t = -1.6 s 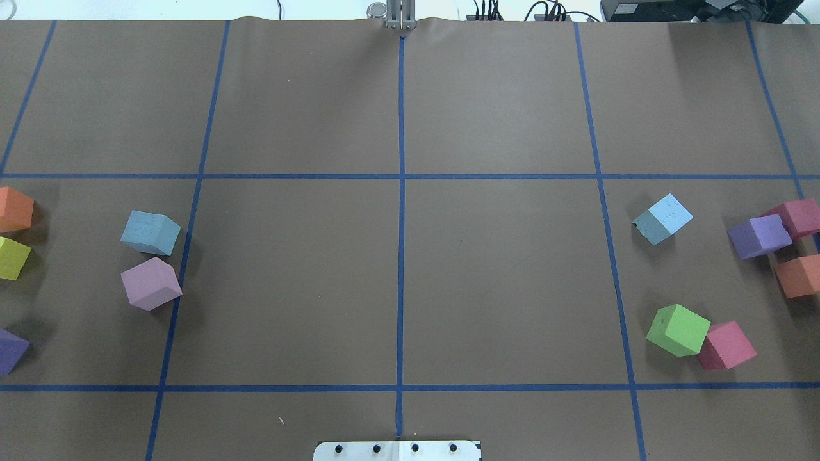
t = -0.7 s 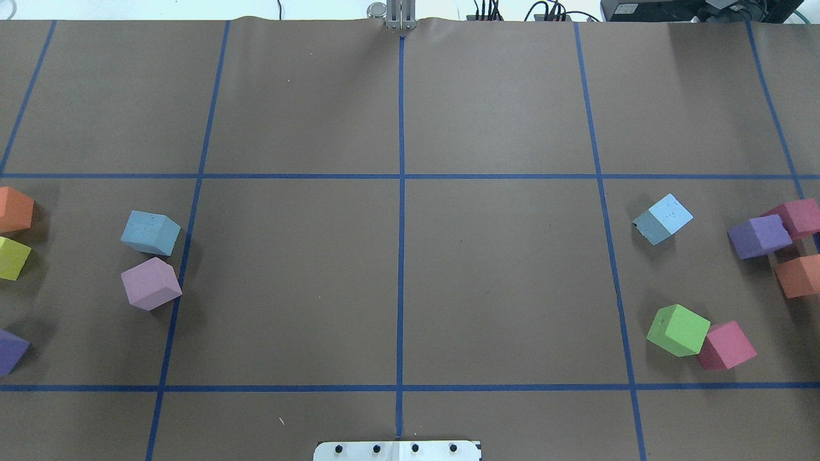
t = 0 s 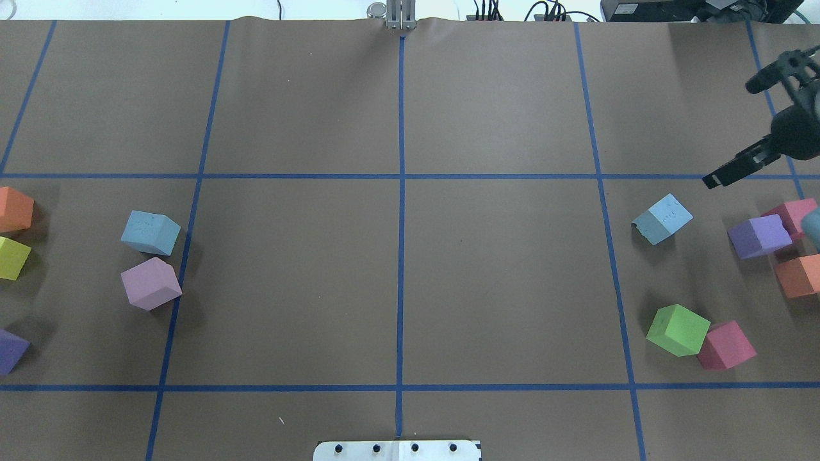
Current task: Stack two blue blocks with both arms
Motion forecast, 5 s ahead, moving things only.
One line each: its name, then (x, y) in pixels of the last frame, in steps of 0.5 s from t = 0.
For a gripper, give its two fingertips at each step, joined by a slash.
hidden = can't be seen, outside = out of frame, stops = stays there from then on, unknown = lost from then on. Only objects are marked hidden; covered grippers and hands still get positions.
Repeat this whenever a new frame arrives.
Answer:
light blue block: (662, 219) (662, 219) (662, 219) (662, 219) (662, 219) (649, 219) (569, 211) (473, 223) (441, 224) (419, 229) (402, 234)
robot's right gripper: (694, 188)/(728, 165) (657, 212)/(691, 187) (653, 223)/(686, 198) (649, 230)/(682, 206) (645, 237)/(674, 215) (642, 229)/(662, 215) (550, 218)/(575, 212) (450, 227)/(479, 225) (409, 227)/(438, 226) (393, 235)/(422, 233) (389, 239)/(417, 236)

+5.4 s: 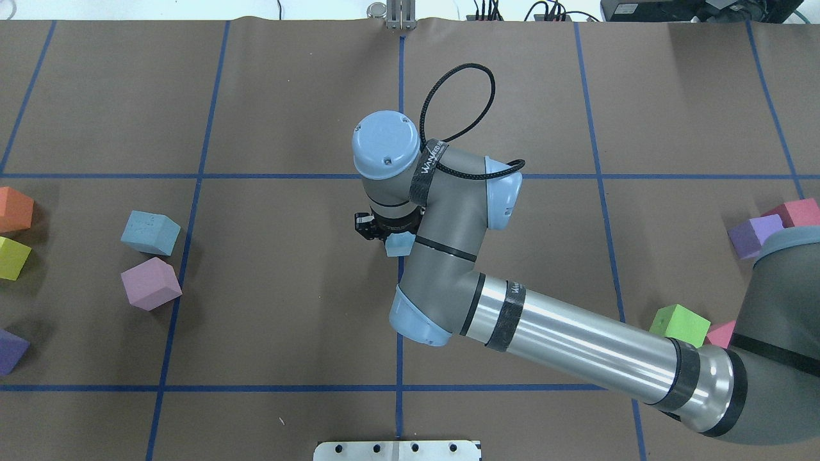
robot's left gripper: outside outside outside outside outside/(3, 127) (31, 133)/(76, 146) (89, 168)/(134, 180) (121, 200)/(165, 213) (129, 216)/(172, 228) (136, 230)/(178, 242) (145, 235)/(174, 243)
robot's right gripper: (389, 242)/(417, 240) (379, 240)/(421, 236) (385, 194)/(437, 192) (488, 151)/(539, 146) (637, 140)/(686, 131) outside outside stops

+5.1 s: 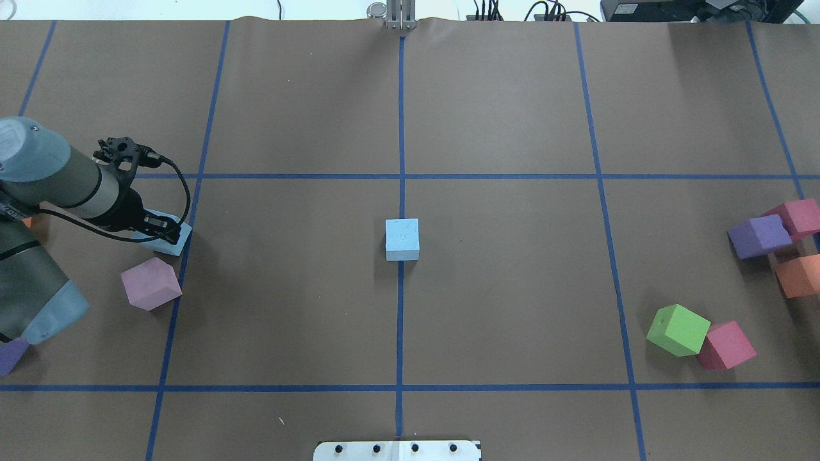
light blue block: (163, 233) (210, 215) (296, 219) (350, 222) (397, 224) stops
robot's left gripper: (148, 234)/(175, 241) (185, 213)/(213, 218) (271, 217)/(303, 215) (343, 223)/(376, 219) (381, 228)/(412, 225) (386, 227)/(417, 225) (385, 227)/(416, 225) (383, 229)/(419, 227) (382, 222)/(434, 220) (307, 177)/(363, 181) (116, 119)/(168, 136)

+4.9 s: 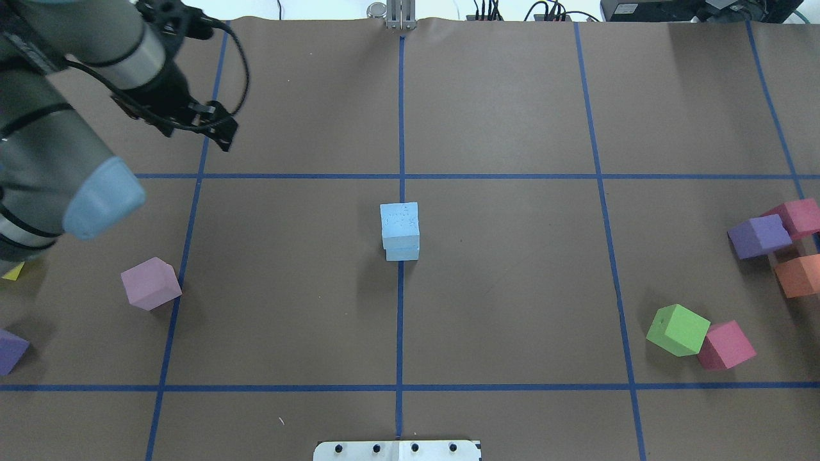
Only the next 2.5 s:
robot's left gripper: (168, 131)/(220, 145) outside outside outside outside outside

